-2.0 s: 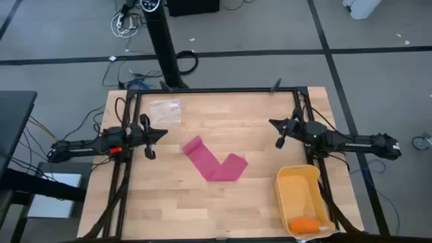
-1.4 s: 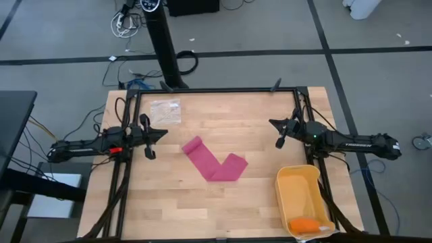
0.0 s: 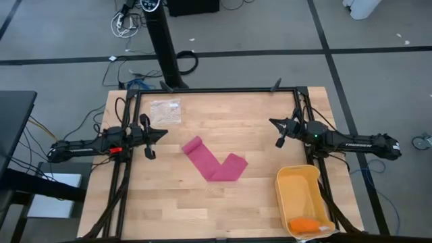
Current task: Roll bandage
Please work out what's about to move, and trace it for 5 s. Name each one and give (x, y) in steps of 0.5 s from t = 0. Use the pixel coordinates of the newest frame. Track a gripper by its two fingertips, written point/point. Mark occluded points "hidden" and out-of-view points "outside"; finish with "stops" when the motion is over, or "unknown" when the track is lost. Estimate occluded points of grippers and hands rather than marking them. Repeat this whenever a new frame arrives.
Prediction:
pink bandage: (214, 163) (214, 163) (214, 163) (214, 163) (214, 163) (214, 163) (214, 163) (214, 163) (213, 167) (213, 171) (216, 175)
robot's left gripper: (168, 132)/(168, 132) (168, 132)/(168, 132) (168, 132)/(168, 132) (168, 132)/(168, 132) (168, 132)/(168, 132) (165, 128)/(165, 128) (161, 125)/(161, 125) (166, 128)/(166, 129) (168, 131)/(169, 133) (169, 132)/(169, 135) (172, 141)/(172, 143)
robot's right gripper: (269, 119)/(269, 119) (271, 115)/(271, 115) (271, 116)/(271, 115) (263, 131)/(263, 131) (240, 143)/(240, 143) (235, 155)/(236, 151) (240, 159)/(240, 155) (239, 161)/(239, 160) (232, 180)/(232, 180) (239, 199)/(239, 197) (238, 196)/(236, 190)

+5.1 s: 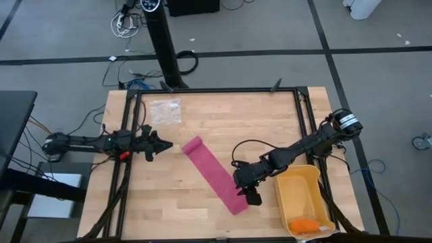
robot's left gripper: (173, 145)/(173, 146) (178, 158)/(178, 158) (182, 164)/(182, 165) (184, 153)/(187, 154) (183, 154)/(187, 155) (186, 152)/(190, 153) (186, 151)/(190, 152) (187, 148)/(191, 149) (188, 144)/(192, 145) (189, 141)/(193, 142) (193, 139)/(194, 139)
robot's right gripper: (238, 195)/(237, 189) (239, 191)/(238, 185) (239, 186)/(237, 180) (235, 183)/(234, 177) (235, 182)/(233, 177) (234, 181)/(233, 176) (234, 181)/(233, 175) stops

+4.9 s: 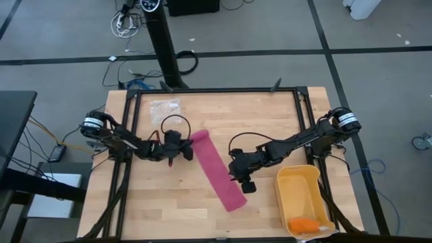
pink bandage: (217, 170) (218, 165) (217, 160) (216, 156) (216, 157) (216, 157) (215, 157) (213, 146) (211, 136) (210, 127) (210, 124)
robot's left gripper: (192, 140)/(193, 140) (199, 134)/(199, 134) (196, 127)/(197, 128) (196, 128)/(197, 128) (196, 128)/(196, 129) (196, 129)/(196, 129) (196, 128)/(196, 129) (196, 128)/(196, 129) (199, 134)/(199, 135) (204, 142)/(204, 142) (208, 153)/(208, 154)
robot's right gripper: (231, 181)/(229, 175) (234, 187)/(232, 182) (241, 203)/(239, 198) (239, 197)/(238, 191) (240, 194)/(238, 189) (239, 194)/(237, 190) (237, 193)/(237, 191) (231, 180)/(231, 179) (224, 144)/(224, 144) (218, 106)/(218, 106) (220, 86)/(220, 86)

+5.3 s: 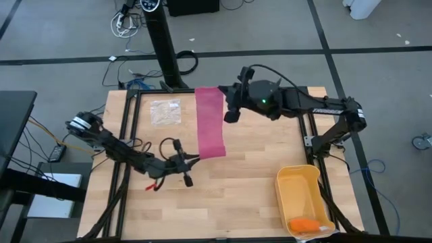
pink bandage: (210, 123) (212, 148) (209, 157) (199, 144) (197, 139) (195, 135) (194, 137) (193, 142) (195, 142) (197, 138) (200, 132)
robot's left gripper: (203, 155)/(203, 156) (199, 156)/(200, 157) (195, 153)/(195, 154) (183, 141)/(183, 141) (180, 135)/(181, 136) (179, 132)/(179, 133) (176, 125)/(176, 126) (171, 118)/(172, 119) (173, 122)/(174, 123) (186, 138)/(186, 139) (193, 152)/(193, 153)
robot's right gripper: (219, 87)/(219, 87) (218, 94)/(220, 89) (231, 125)/(231, 119) (222, 148)/(221, 143) (213, 151)/(213, 142) (207, 155)/(207, 147) (206, 159)/(206, 159) (216, 184)/(216, 184) (218, 179)/(218, 179) (204, 145)/(204, 145) (202, 111)/(202, 111)

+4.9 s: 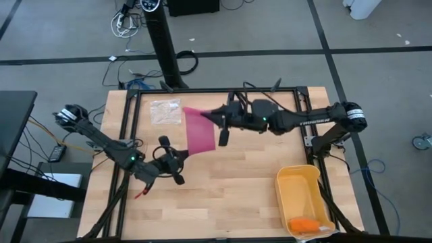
pink bandage: (200, 132) (202, 132) (205, 161) (201, 151) (200, 146) (199, 144) (198, 141) (201, 144) (204, 149) (206, 154) (208, 158)
robot's left gripper: (192, 151)/(193, 152) (194, 155)/(194, 156) (195, 158)/(195, 159) (190, 152)/(190, 153) (188, 149)/(188, 150) (187, 147)/(188, 147) (181, 134)/(182, 134) (185, 135)/(186, 136) (195, 148)/(195, 149) (197, 156)/(197, 157) (198, 160)/(199, 161)
robot's right gripper: (201, 114)/(201, 114) (202, 112)/(204, 106) (205, 118)/(207, 108) (219, 141)/(219, 131) (212, 154)/(211, 143) (208, 152)/(208, 149) (210, 165)/(210, 165) (208, 171)/(208, 171) (207, 161)/(207, 161) (206, 149)/(206, 148) (205, 146)/(207, 137)

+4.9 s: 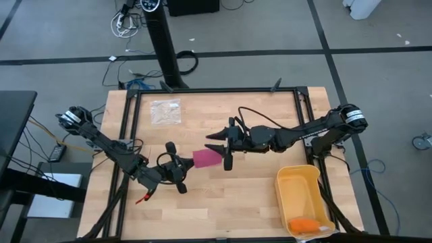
robot's left gripper: (198, 160)/(198, 160) (200, 168)/(200, 169) (201, 164)/(201, 165) (201, 163)/(201, 164) (201, 163)/(201, 164) (200, 163)/(200, 164) (201, 165)/(201, 165) (202, 165)/(202, 166) (202, 166)/(202, 166) (201, 162)/(201, 163) (202, 152)/(202, 152)
robot's right gripper: (205, 145)/(206, 137) (217, 148)/(218, 138) (211, 159)/(210, 151) (209, 160)/(208, 154) (209, 160)/(209, 158) (211, 153)/(211, 152) (212, 145)/(212, 145) (210, 153)/(210, 153) (212, 161)/(211, 157) (221, 147)/(221, 139) (206, 144)/(206, 143)

